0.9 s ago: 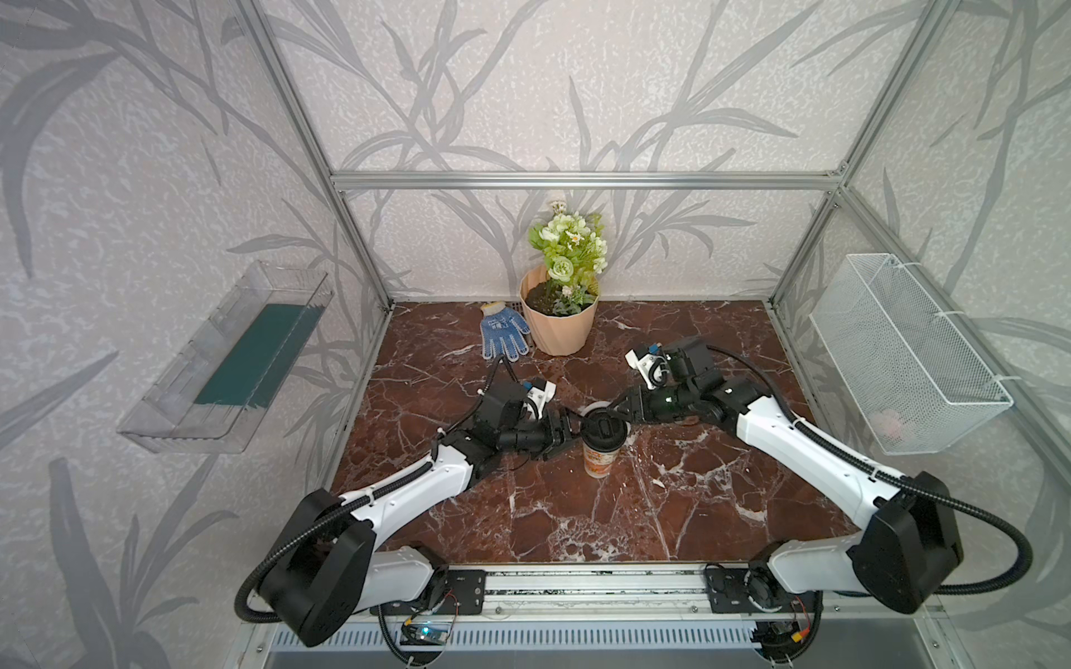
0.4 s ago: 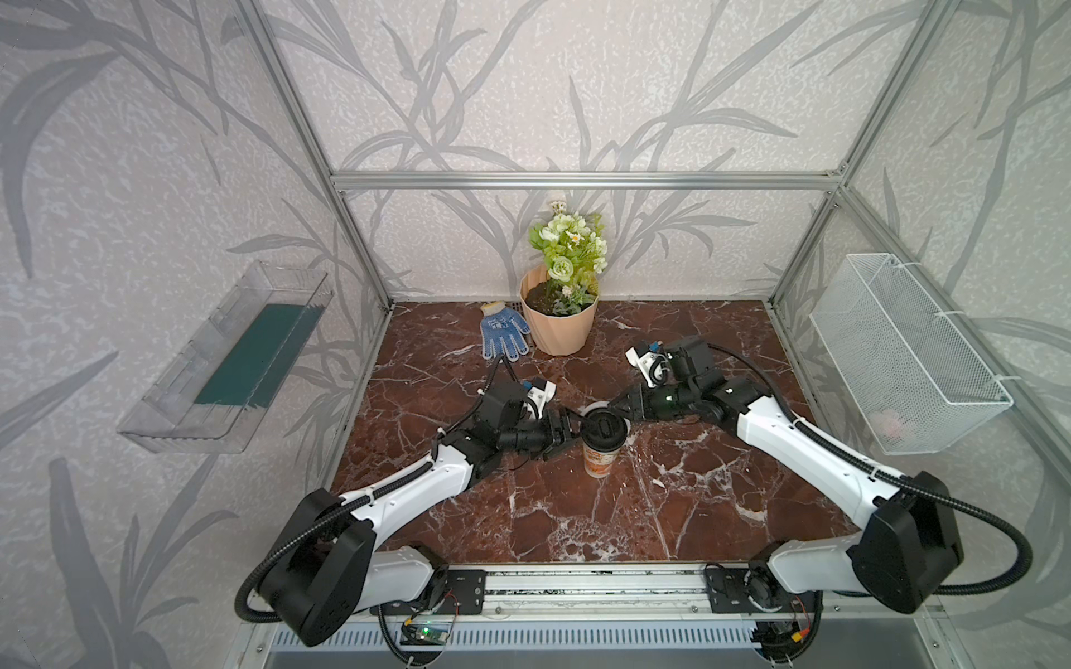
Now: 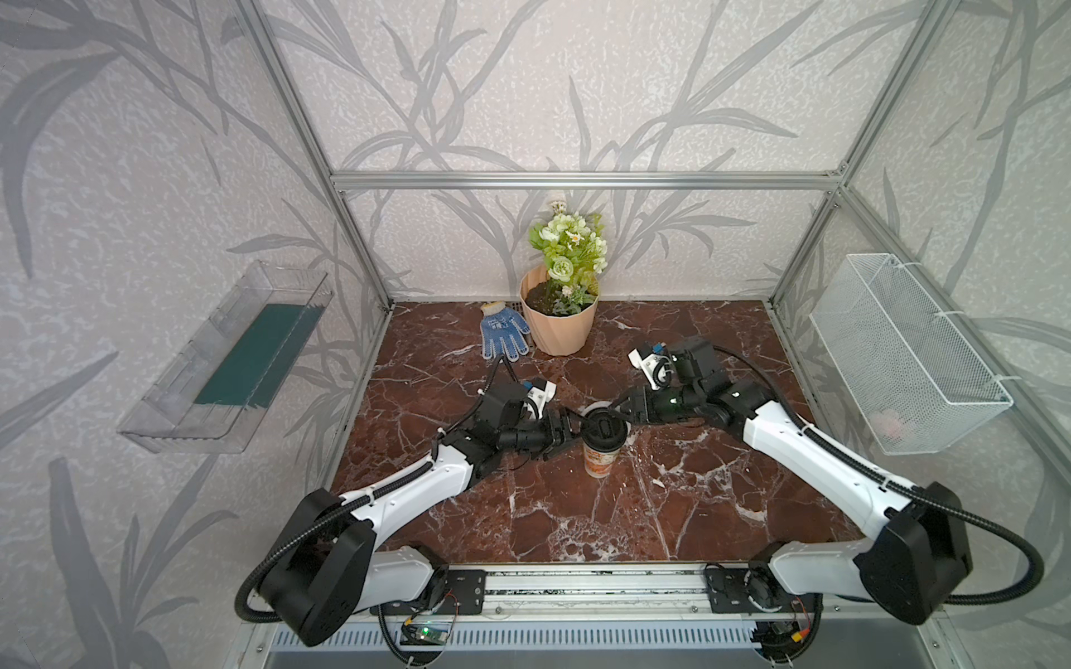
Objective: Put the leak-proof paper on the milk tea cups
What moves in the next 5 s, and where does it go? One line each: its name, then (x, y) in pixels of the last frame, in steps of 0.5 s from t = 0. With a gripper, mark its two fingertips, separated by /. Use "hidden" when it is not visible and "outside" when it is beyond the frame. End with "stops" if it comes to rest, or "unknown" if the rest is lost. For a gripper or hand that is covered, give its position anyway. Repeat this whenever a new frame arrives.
robot's right gripper: (608, 410)/(619, 411) (628, 430)/(636, 432) (623, 435)/(629, 438) (622, 434)/(626, 436) (623, 436)/(630, 439) (616, 449)/(624, 452) (615, 446)/(622, 450) (613, 448)/(618, 450) (628, 433)/(637, 434) (634, 427)/(645, 427) (644, 423)/(657, 423)

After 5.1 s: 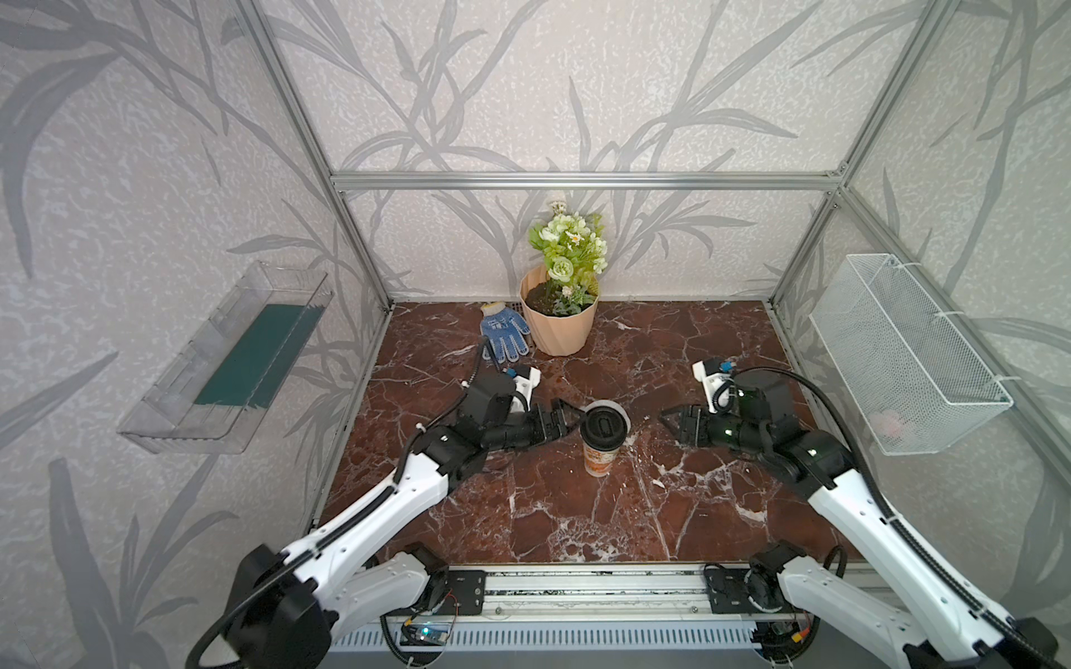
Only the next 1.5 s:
robot's left gripper: (555, 426)/(583, 414) (440, 401)/(485, 393) (413, 400)/(455, 391) (408, 399)/(449, 388)
robot's right gripper: (659, 415)/(678, 416) (707, 409)/(744, 409) (697, 397)/(731, 395) (688, 393)/(727, 389)

